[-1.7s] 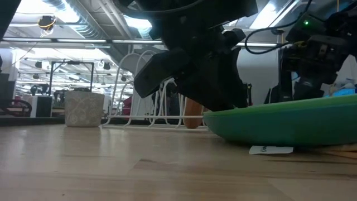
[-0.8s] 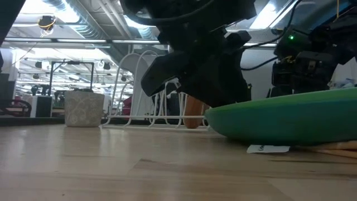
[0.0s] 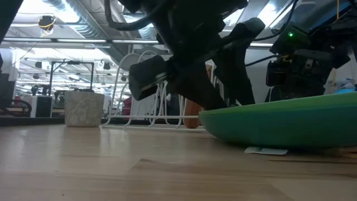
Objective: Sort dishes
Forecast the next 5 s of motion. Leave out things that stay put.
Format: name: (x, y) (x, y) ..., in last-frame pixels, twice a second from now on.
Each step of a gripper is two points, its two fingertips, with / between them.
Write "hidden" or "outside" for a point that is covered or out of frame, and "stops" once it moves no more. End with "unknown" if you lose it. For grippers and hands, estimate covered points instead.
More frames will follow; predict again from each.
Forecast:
white plate: hidden hidden (301, 74) (295, 72) (285, 68) (274, 64) (272, 62) (272, 62) (275, 60) (271, 63) (261, 67)
light green plate: (293, 114) (295, 109) (301, 107) (302, 105) (299, 102) (296, 100) (296, 98) (296, 98) (296, 99) (293, 97) (285, 93)
dark teal plate: (293, 124) (295, 121) (301, 118) (302, 116) (299, 114) (296, 113) (296, 111) (296, 111) (296, 112) (293, 110) (285, 105)
yellow cloth with tag: (312, 143) (312, 142) (311, 140) (310, 139) (310, 138) (309, 137) (309, 137) stops
robot's left gripper: (247, 116)/(228, 128) (238, 122)/(235, 124) (265, 94)/(264, 95) (276, 74)/(275, 74) (278, 60)/(278, 60) (267, 32)/(267, 31) (266, 27)/(267, 26) (266, 26)/(266, 26) (268, 23)/(268, 23) (269, 24)/(269, 23) (264, 27)/(265, 25)
robot's right gripper: (289, 116)/(287, 124) (287, 114)/(286, 123) (276, 104)/(274, 112) (265, 82)/(262, 88) (273, 59)/(267, 69) (309, 6)/(294, 20) (317, 16)/(300, 28) (326, 11)/(306, 24) (337, 9)/(314, 24) (331, 43)/(310, 54) (310, 45)/(307, 47)

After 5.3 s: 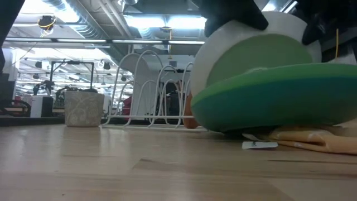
white plate: (256, 69) (256, 67) (257, 66) (259, 65) (257, 54) (245, 33) (218, 9) (192, 9) (175, 37) (164, 68) (161, 86)
light green plate: (281, 91) (282, 95) (282, 97) (282, 96) (281, 98) stops
dark teal plate: (281, 103) (282, 108) (282, 109) (282, 109) (281, 110) stops
white wire dish rack: (165, 94) (165, 94) (165, 94) (165, 94) (165, 94) (165, 94) (165, 94) (165, 94) (164, 94) (158, 93) (157, 94)
terracotta plate: (200, 97) (200, 97) (200, 97) (200, 97) (200, 97) (200, 97) (200, 97) (200, 97) (199, 97) (190, 96) (187, 96)
robot's left gripper: (260, 35)/(265, 27) (252, 43)/(255, 36) (252, 43)/(252, 42) (253, 42)/(253, 41) (252, 39)/(252, 38) outside outside outside (182, 14)/(185, 12) (176, 45)/(178, 44) (174, 63)/(177, 62)
robot's right gripper: (308, 41)/(304, 43) (301, 31)/(298, 32) (299, 26)/(295, 28) (308, 14)/(296, 23) outside/(280, 5) outside outside outside outside (269, 9)/(265, 6) (270, 13)/(265, 10)

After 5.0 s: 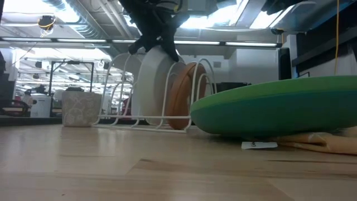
white plate: (161, 86) (164, 87) (168, 87) (171, 88) (171, 88) (171, 88) (171, 88) (171, 88) (171, 88) (169, 88) (163, 88)
light green plate: (281, 100) (281, 100) (281, 100) (281, 100) (281, 100) (281, 100) (281, 100) (281, 100) (281, 101) (277, 101) (267, 93)
dark teal plate: (281, 112) (281, 112) (281, 112) (281, 112) (281, 112) (281, 112) (281, 112) (281, 112) (281, 113) (277, 113) (269, 109)
terracotta plate: (187, 96) (190, 96) (192, 96) (195, 96) (195, 96) (195, 96) (195, 96) (195, 96) (195, 96) (193, 96) (187, 96)
robot's left gripper: (174, 63)/(177, 62) (180, 59)/(187, 56) (187, 46)/(195, 42) (196, 20)/(203, 12) (213, 8)/outside (219, 72)/(212, 72) (222, 83)/(214, 84) (221, 96)/(211, 100) (220, 103)/(208, 106) (212, 108)/(209, 108) (214, 97)/(213, 97)
robot's right gripper: (270, 13)/(265, 10) (271, 12)/(265, 10) (284, 5)/(272, 9) (302, 6)/(285, 15) (297, 25)/(280, 34) (289, 9)/(274, 24) outside/(260, 10) outside outside outside outside

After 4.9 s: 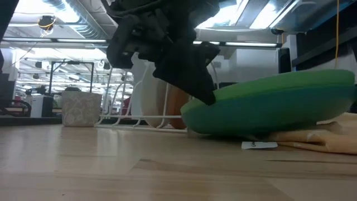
light green plate: (268, 96) (263, 73) (244, 36) (209, 5) (178, 2) (159, 2) (161, 6) (162, 9) (163, 13) (165, 17) (163, 30)
robot's left gripper: (213, 102)/(213, 102) (229, 71)/(229, 71) outside outside outside outside outside outside outside outside outside

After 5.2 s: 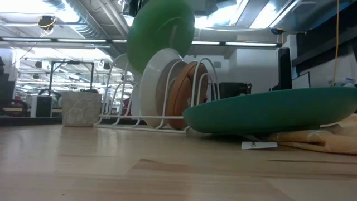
light green plate: (161, 35) (157, 39) (156, 38) (156, 37) (154, 42) (152, 52) (144, 79) (143, 85) stops
robot's left gripper: outside (170, 2)/(170, 2) outside outside outside (167, 9)/(167, 9) (149, 43)/(150, 42) (149, 48)/(153, 45) (156, 14)/(157, 6) outside (207, 79)/(197, 85)

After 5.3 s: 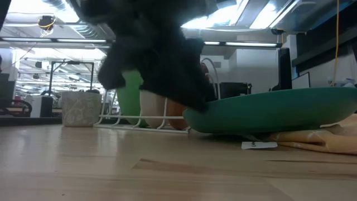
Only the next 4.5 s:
dark teal plate: (272, 110) (269, 106) (245, 55) (208, 3) (153, 0) (138, 13) (133, 30) (128, 47) (128, 65) (128, 84)
robot's left gripper: (214, 100)/(206, 107) (220, 129)/(215, 136) (229, 64)/(229, 64) outside outside outside outside (131, 25)/(131, 25) (122, 54)/(123, 53) (112, 72)/(114, 72)

